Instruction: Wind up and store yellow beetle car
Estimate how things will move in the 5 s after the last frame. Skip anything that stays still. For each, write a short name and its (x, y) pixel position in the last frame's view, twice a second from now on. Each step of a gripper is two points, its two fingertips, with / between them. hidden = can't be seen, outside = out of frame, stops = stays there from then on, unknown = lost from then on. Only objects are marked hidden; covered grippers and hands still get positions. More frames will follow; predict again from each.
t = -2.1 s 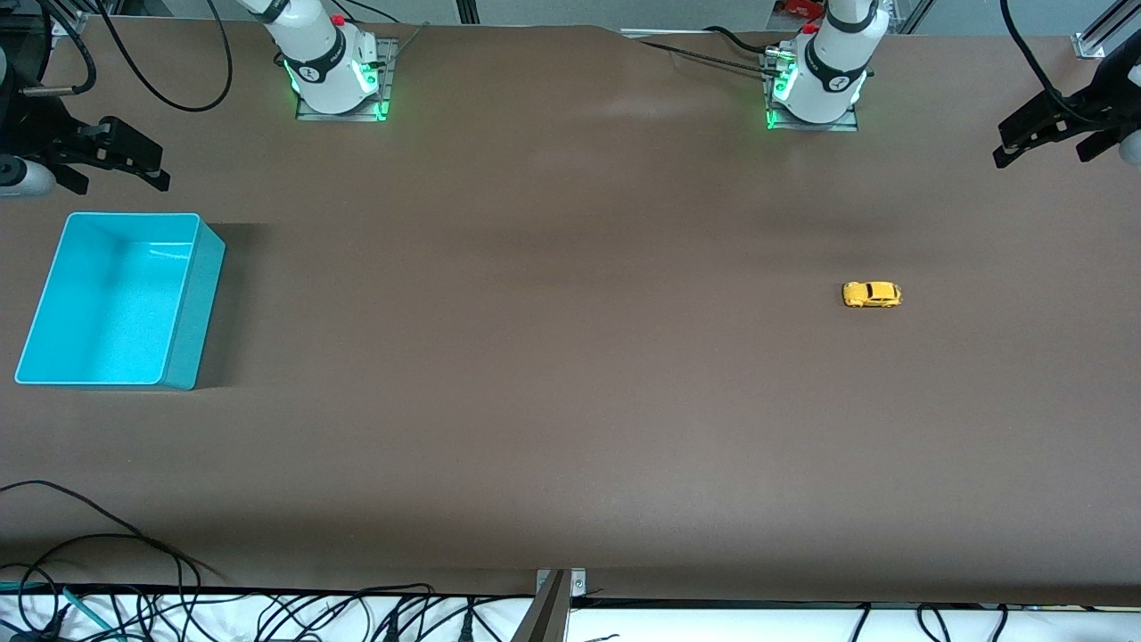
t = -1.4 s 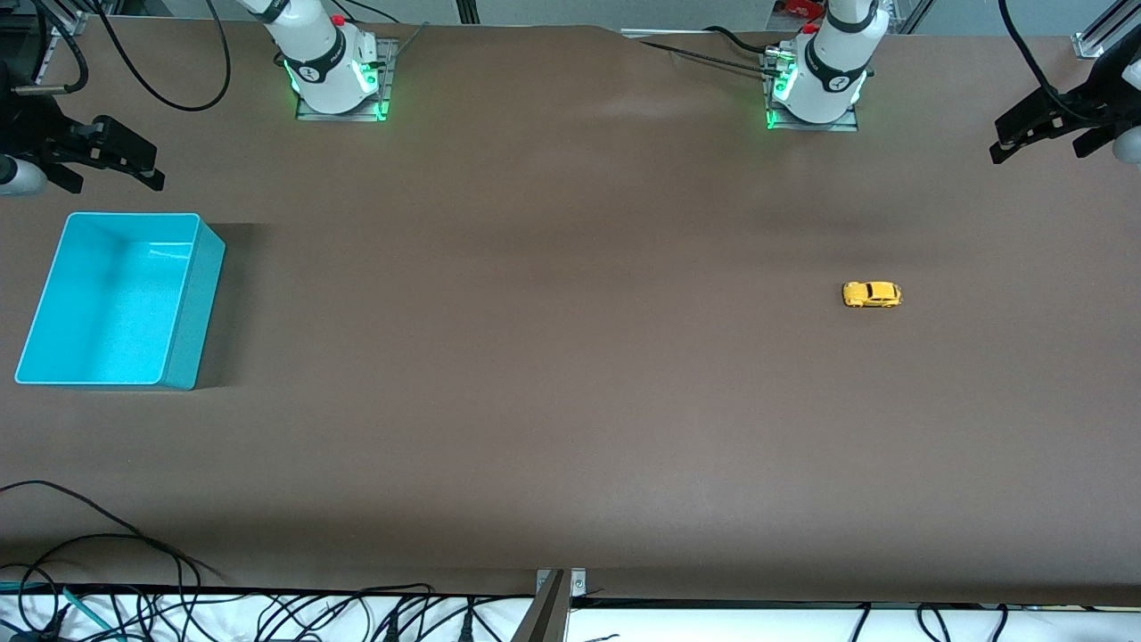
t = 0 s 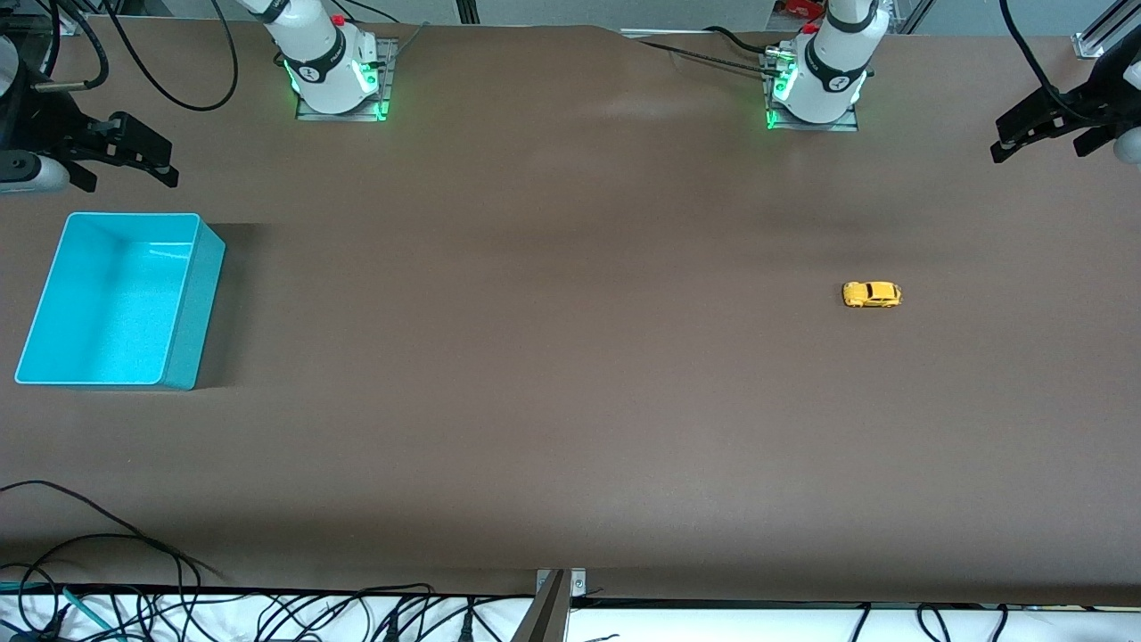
robot's left gripper: (998, 155)/(1073, 149) (998, 155)/(1073, 149) (998, 155)/(1073, 149) (997, 155)/(1072, 149) (1001, 161)/(1076, 154) (1020, 193)/(1087, 181) (997, 216)/(1059, 202) (958, 252)/(1013, 240) (919, 264)/(970, 253) (904, 254)/(953, 265) (900, 243)/(934, 281)

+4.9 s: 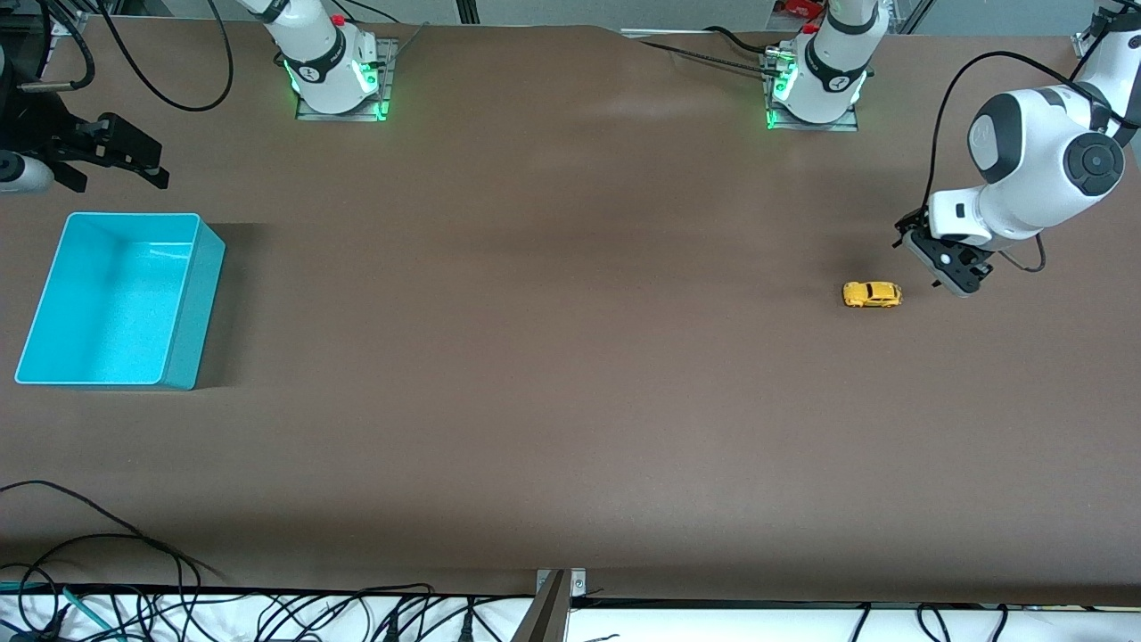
yellow beetle toy car: (872, 294) (872, 294) (872, 294) (872, 294) (872, 294) (873, 294) (880, 294) (894, 294) (922, 295) (955, 296) (971, 296)
robot's left gripper: (900, 245)/(937, 280) (896, 252)/(912, 296) (890, 266)/(900, 308) (882, 273)/(889, 309) (883, 284)/(883, 303) (883, 284)/(884, 303) (889, 284)/(891, 302) (905, 284)/(906, 302) (935, 284)/(937, 302) (973, 285)/(975, 303) (985, 285)/(987, 304)
robot's right gripper: (87, 185)/(162, 181) (86, 185)/(161, 182) (94, 186)/(170, 181) (106, 197)/(182, 191) stops

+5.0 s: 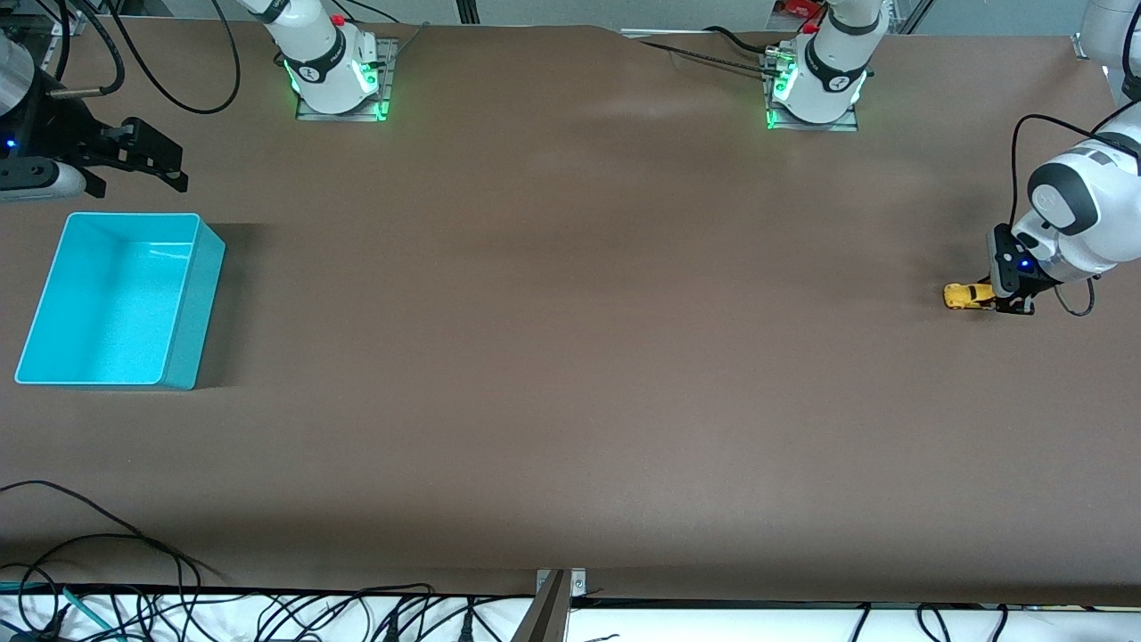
yellow beetle toy car: (972, 296) (971, 296) (967, 296) (849, 296) (635, 297) (408, 300) (268, 308) (253, 312) stops
robot's left gripper: (985, 285)/(987, 304) (986, 285)/(988, 304) (980, 279)/(985, 308) (989, 275)/(995, 317) (1009, 279)/(1017, 322) (1064, 273)/(1079, 320) (1063, 268)/(1078, 315) (1101, 247)/(1129, 295) (1100, 197)/outside (1051, 164)/(1119, 199) (1005, 157)/(1079, 158)
robot's right gripper: (105, 190)/(181, 184) (106, 190)/(182, 184) (106, 190)/(182, 184) (106, 190)/(182, 184) (106, 190)/(182, 184) (106, 190)/(182, 184) (107, 190)/(183, 184) (111, 188)/(187, 182) (145, 220)/(209, 234) (189, 273)/(237, 303) (215, 273)/(238, 315)

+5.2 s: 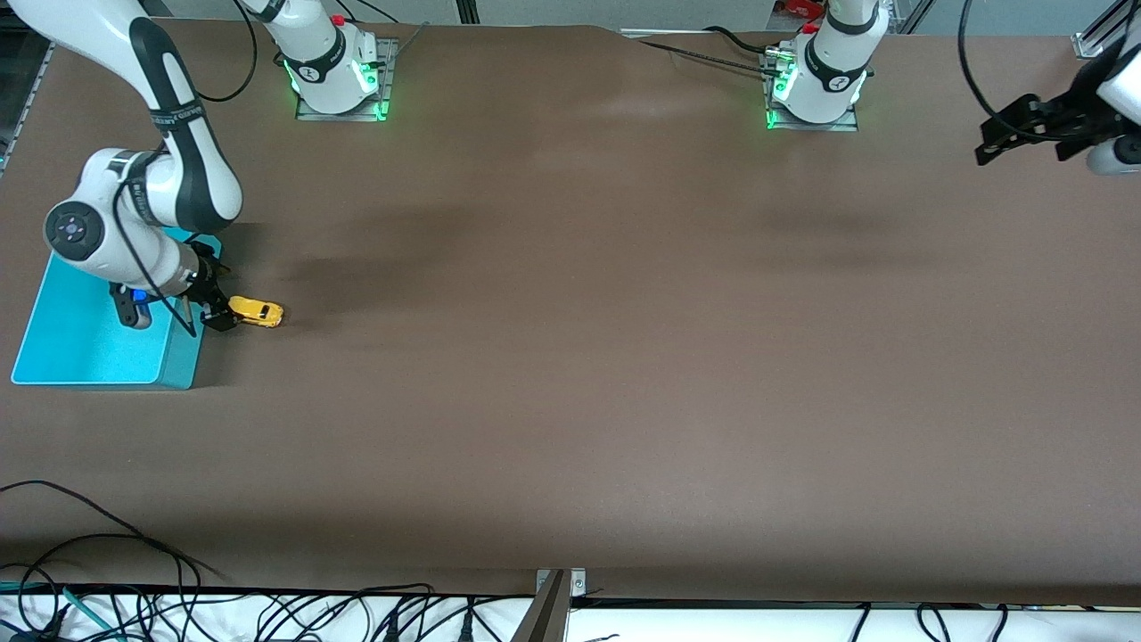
yellow beetle toy car: (253, 312) (253, 312) (253, 312) (259, 316) (255, 321) (179, 320) (132, 291) (117, 267) (119, 258) (134, 273) (148, 285)
robot's left gripper: (981, 157)/(1053, 153) (967, 165)/(1039, 154) (968, 164)/(1040, 154) (967, 162)/(1039, 151) (960, 161)/(1033, 151) (949, 159)/(1022, 151) (957, 162)/(1029, 152) (948, 161)/(1021, 153) (951, 164)/(1024, 156) (962, 166)/(1037, 156) (975, 174)/(1050, 164)
robot's right gripper: (224, 274)/(236, 318) (240, 286)/(235, 330) (250, 294)/(243, 330) (258, 305)/(252, 326) (255, 313)/(250, 334) (184, 311)/(180, 336) (106, 276)/(116, 300) (128, 272)/(146, 288) (102, 251)/(122, 260) (127, 273)/(147, 281) (79, 275)/(123, 291)

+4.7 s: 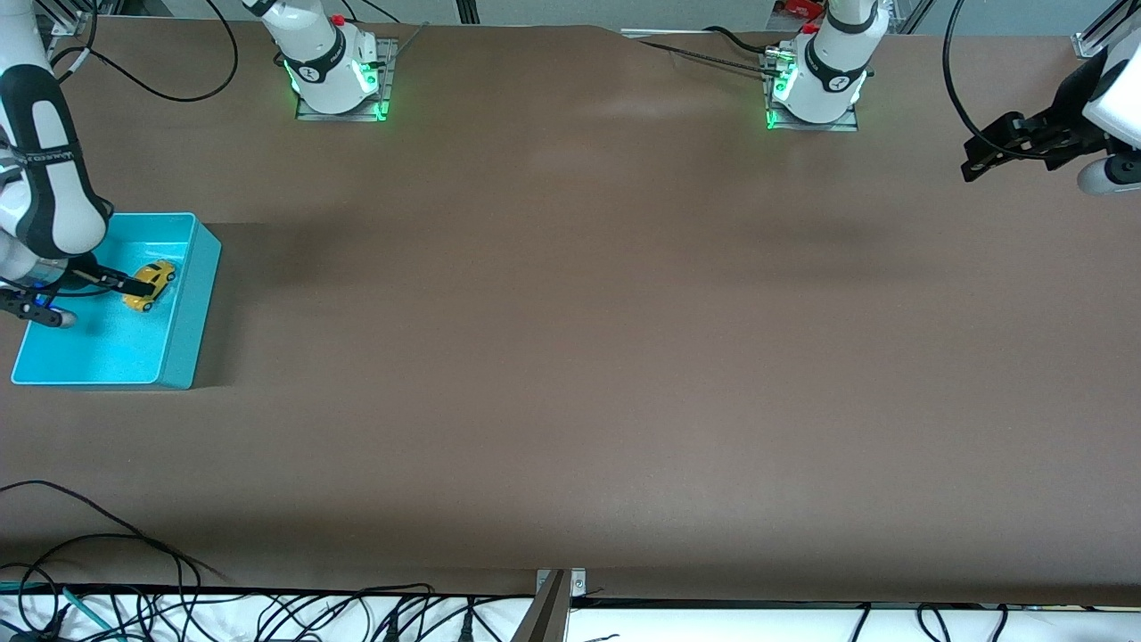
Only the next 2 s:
robot's right gripper: (117, 277)/(149, 289) (41, 270)/(89, 285) (14, 286)/(77, 290) (85, 250)/(151, 251) (97, 231)/(165, 231)

